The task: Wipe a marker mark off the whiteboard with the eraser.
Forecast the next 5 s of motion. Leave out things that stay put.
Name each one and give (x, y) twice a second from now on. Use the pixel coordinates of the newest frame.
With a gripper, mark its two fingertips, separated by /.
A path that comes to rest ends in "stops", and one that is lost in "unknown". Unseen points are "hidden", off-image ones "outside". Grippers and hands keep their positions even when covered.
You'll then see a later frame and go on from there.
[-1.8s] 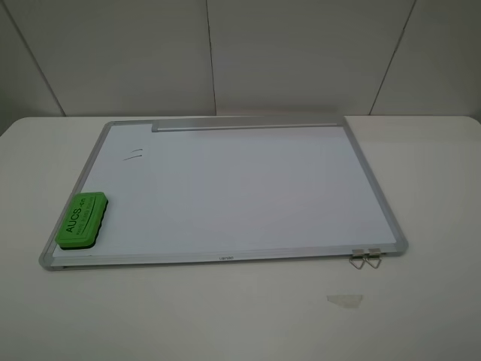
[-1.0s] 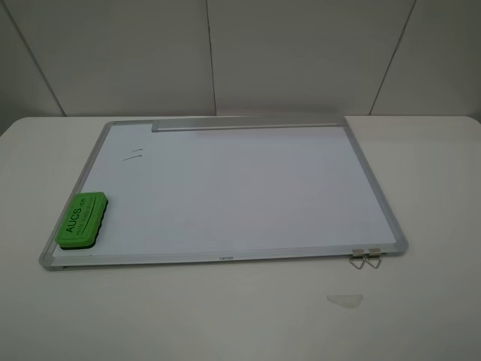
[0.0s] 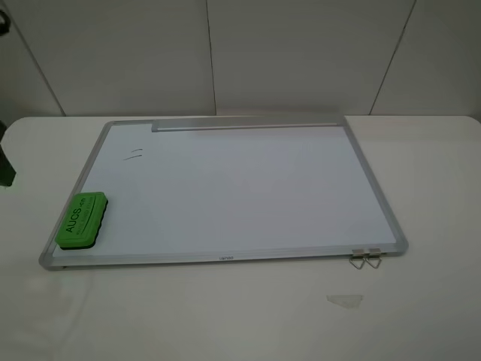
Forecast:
green whiteboard eraser: (82, 220) (82, 220) (82, 220) (82, 220) (83, 221) (82, 191) (91, 142) (109, 128) (120, 144) (123, 154) (155, 158)
black robot gripper: (0, 193)/(10, 186) (32, 198)/(80, 191) (59, 220)/(102, 212) (62, 223)/(109, 217) (64, 221)/(106, 218) (63, 191)/(104, 189) (74, 141)/(112, 141) (95, 125)/(127, 128) (107, 142)/(136, 146) (111, 152)/(140, 156) (143, 154)/(171, 160)

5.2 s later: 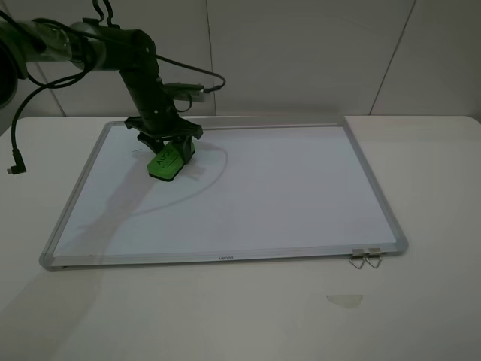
green whiteboard eraser: (171, 159) (163, 158) (154, 157) (145, 156) (158, 162) (128, 158) (75, 145) (78, 211) (82, 226) stops
black robot gripper: (159, 155)/(187, 162) (150, 154)/(179, 161) (141, 153)/(170, 160) (133, 152)/(162, 159) (146, 157)/(175, 166) (113, 155)/(148, 161) (57, 144)/(101, 147) (60, 210)/(102, 209) (63, 224)/(105, 225) (61, 225)/(103, 226) (33, 208)/(80, 211)

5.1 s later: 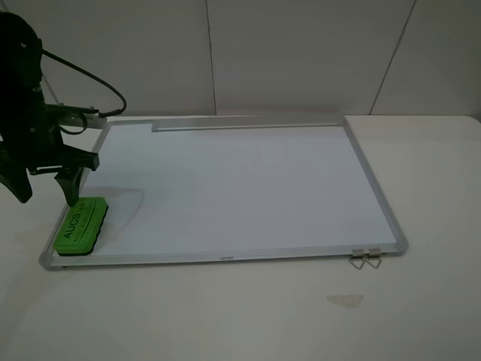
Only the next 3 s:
black robot gripper: (24, 202)/(72, 206) (5, 175)/(16, 179) outside outside outside outside outside

